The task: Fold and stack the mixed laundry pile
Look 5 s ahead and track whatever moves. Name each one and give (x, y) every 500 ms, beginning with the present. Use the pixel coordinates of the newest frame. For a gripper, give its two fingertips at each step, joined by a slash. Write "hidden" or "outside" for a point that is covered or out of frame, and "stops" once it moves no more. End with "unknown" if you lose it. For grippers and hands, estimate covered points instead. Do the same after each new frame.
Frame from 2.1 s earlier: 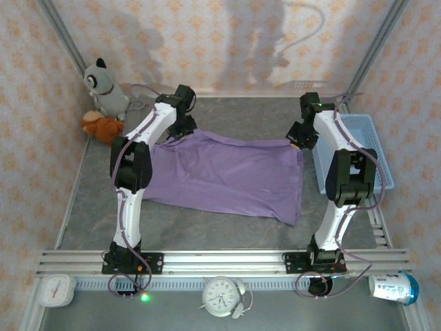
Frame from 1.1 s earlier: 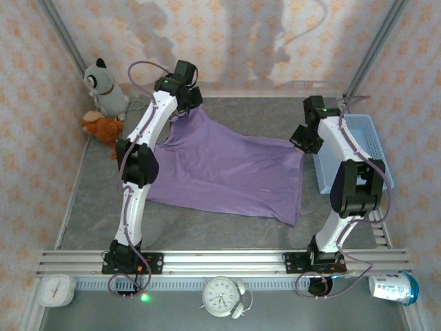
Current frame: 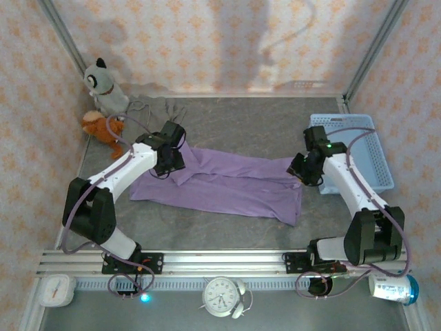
purple T-shirt: (220, 183) (220, 183) (222, 197) (222, 197) (222, 197) (222, 197) (222, 197) (222, 198) (222, 200) (220, 196) (219, 186)
robot's left gripper: (166, 169)/(178, 166) (164, 185)/(175, 181) (161, 208)/(177, 201) (155, 188)/(166, 183) (158, 190)/(165, 187) (157, 191)/(164, 188) (162, 183)/(162, 183) (149, 204)/(149, 204) (148, 201)/(161, 191) (156, 193)/(165, 187) (164, 171)/(172, 167)
robot's right gripper: (291, 174)/(298, 179) (282, 198)/(288, 202) (293, 192)/(301, 196) (288, 176)/(298, 181) (288, 178)/(298, 182) (288, 178)/(297, 182) (287, 176)/(296, 181) (277, 175)/(286, 179) (267, 179)/(276, 182) (257, 190)/(265, 192) (252, 171)/(258, 173)

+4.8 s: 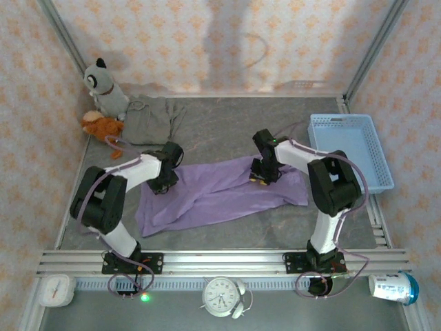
purple T-shirt: (218, 192) (220, 179) (220, 173) stops
robot's left gripper: (158, 188)/(166, 184) (164, 154)/(177, 149) (173, 174)/(187, 170) (187, 190)/(194, 189) (179, 167)/(185, 166) (181, 176)/(191, 177) (186, 175)/(186, 175) (168, 164)/(179, 165) (173, 178)/(179, 178) (176, 168)/(184, 170) (172, 174)/(180, 176)
robot's right gripper: (254, 180)/(261, 182) (253, 165)/(261, 167) (261, 173)/(271, 176) (262, 177)/(272, 180) (262, 177)/(272, 180) (262, 177)/(272, 180) (264, 176)/(274, 179) (265, 177)/(274, 180) stops

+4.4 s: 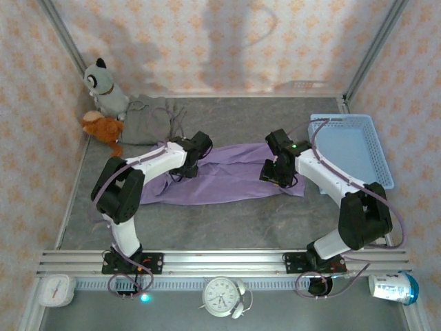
purple T-shirt: (220, 173) (220, 173) (220, 173) (220, 173) (220, 173) (220, 173) (220, 173) (220, 174) (219, 175) (219, 176) (242, 176)
robot's left gripper: (175, 170)/(184, 172) (173, 172)/(181, 174) (173, 176)/(173, 176) (182, 174)/(182, 174) (186, 195)/(202, 192) (150, 189)/(157, 185) (153, 192)/(156, 190) (150, 189)/(150, 189) (143, 203)/(152, 199) (157, 190)/(166, 186) (188, 184)/(197, 182)
robot's right gripper: (265, 180)/(275, 183) (265, 180)/(275, 183) (265, 180)/(275, 183) (265, 180)/(275, 184) (265, 181)/(275, 184) (229, 181)/(239, 182) (184, 190)/(193, 189) (192, 192)/(192, 192) (192, 189)/(197, 189) (236, 169)/(248, 169) (261, 190)/(273, 190)

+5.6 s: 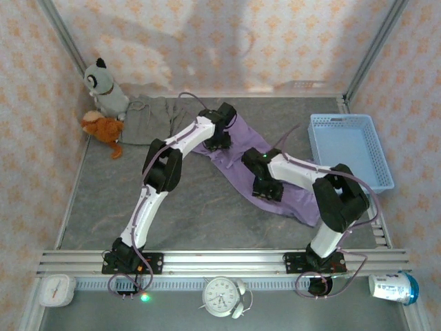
purple T-shirt: (260, 170) (259, 164) (257, 160) (255, 157) (250, 152) (250, 152) (248, 152) (244, 152) (239, 153) stops
robot's left gripper: (214, 148)/(222, 147) (207, 138)/(216, 135) (216, 159)/(226, 157) (221, 141)/(230, 139) (214, 131)/(223, 128) (228, 146)/(238, 144) (225, 149)/(235, 147) (210, 160)/(221, 159) (213, 199)/(225, 199) stops
robot's right gripper: (262, 196)/(275, 199) (256, 166)/(270, 171) (275, 178)/(286, 180) (266, 193)/(274, 197) (234, 173)/(243, 178) (270, 185)/(278, 188) (256, 205)/(260, 206) (254, 187)/(259, 188) (249, 193)/(257, 194) (251, 199)/(251, 199) (243, 210)/(250, 211)

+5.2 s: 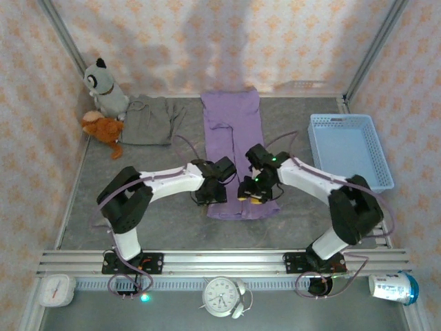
purple T-shirt: (236, 154) (236, 154) (236, 154) (236, 154) (236, 152) (235, 147) (234, 142) (233, 137) (232, 133) (232, 132) (233, 149)
robot's left gripper: (207, 202)/(220, 200) (203, 208)/(216, 203) (214, 220)/(226, 216) (204, 207)/(219, 203) (214, 216)/(224, 213) (216, 214)/(216, 214) (211, 157)/(211, 157) (214, 137)/(215, 136) (200, 145)/(211, 140) (214, 161)/(218, 160) (214, 179)/(219, 177)
robot's right gripper: (242, 199)/(251, 201) (272, 202)/(278, 205) (267, 218)/(274, 222) (265, 196)/(278, 200) (262, 213)/(272, 217) (266, 211)/(266, 211) (261, 171)/(261, 171) (253, 137)/(258, 141) (257, 141)/(266, 146) (248, 156)/(252, 159) (254, 173)/(259, 176)

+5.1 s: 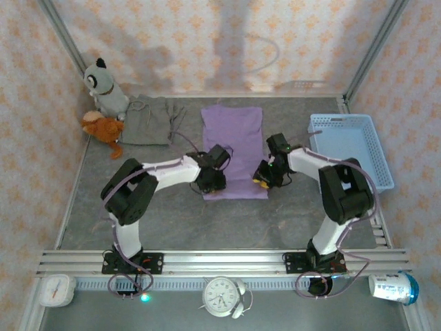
purple T-shirt: (234, 153) (229, 165) (229, 165) (229, 165) (229, 165) (229, 165) (231, 169) (234, 165) (235, 151) (235, 147) (235, 146)
robot's left gripper: (215, 188)/(220, 187) (210, 189)/(222, 186) (193, 207)/(202, 202) (204, 210)/(208, 207) (194, 211)/(203, 206) (198, 214)/(205, 212) (205, 213)/(205, 213) (207, 199)/(207, 199) (206, 143)/(206, 143) (200, 120)/(214, 110) (222, 142)/(225, 140)
robot's right gripper: (256, 181)/(261, 184) (257, 182)/(270, 188) (259, 203)/(272, 209) (256, 206)/(261, 209) (258, 206)/(258, 206) (258, 206)/(258, 206) (258, 210)/(258, 210) (255, 200)/(256, 200) (259, 153)/(259, 153) (254, 111)/(269, 126) (244, 136)/(245, 137)

